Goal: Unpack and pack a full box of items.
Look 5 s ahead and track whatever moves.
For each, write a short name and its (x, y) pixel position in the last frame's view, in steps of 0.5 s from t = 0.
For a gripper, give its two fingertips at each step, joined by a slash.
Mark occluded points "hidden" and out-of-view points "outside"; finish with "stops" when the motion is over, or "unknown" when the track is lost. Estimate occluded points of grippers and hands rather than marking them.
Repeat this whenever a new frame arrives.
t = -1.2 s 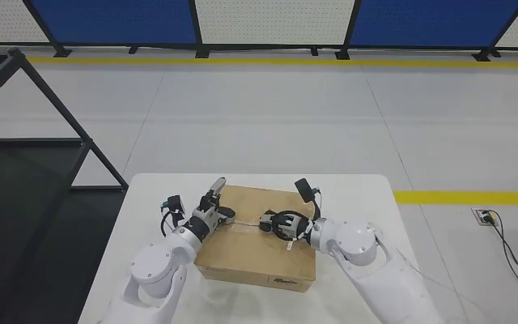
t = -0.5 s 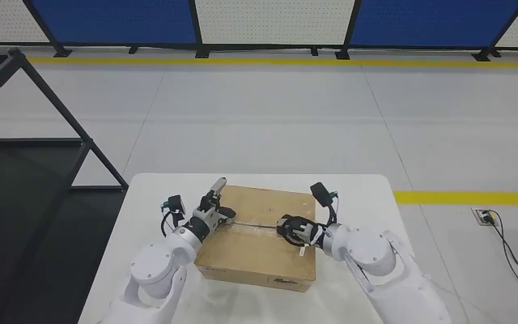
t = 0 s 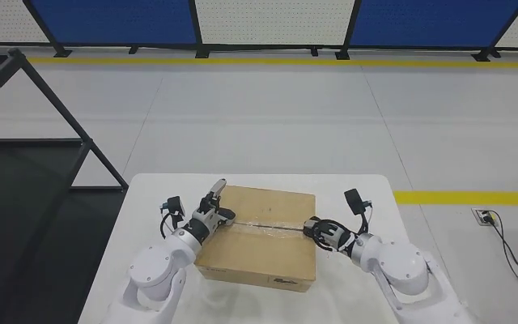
robot's left gripper: (228, 213)/(222, 178) (228, 214)/(222, 179) (228, 215)/(222, 180) (202, 200)/(179, 167) (167, 208)/(133, 178) (146, 216)/(109, 190) (140, 219)/(101, 194) (144, 218)/(107, 192) (151, 214)/(117, 187) (161, 212)/(130, 183) (171, 210)/(142, 181)
robot's right gripper: (305, 222)/(305, 222) (319, 225)/(319, 225) (318, 227)/(318, 227) (303, 206)/(303, 206) (290, 208)/(291, 208) (229, 216)/(229, 216) (210, 217)/(211, 217) (216, 215)/(217, 215) (228, 216)/(228, 217) (247, 220)/(248, 220) (269, 218)/(269, 219)

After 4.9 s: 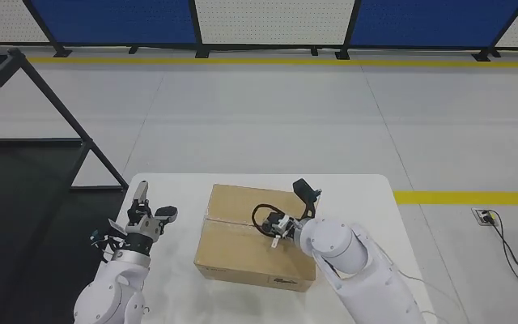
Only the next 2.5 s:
robot's right gripper: (265, 218)/(265, 219) (286, 219)/(286, 220) (310, 223)/(310, 224) (326, 228)/(326, 228) (368, 206)/(367, 206) (389, 192)/(378, 221)

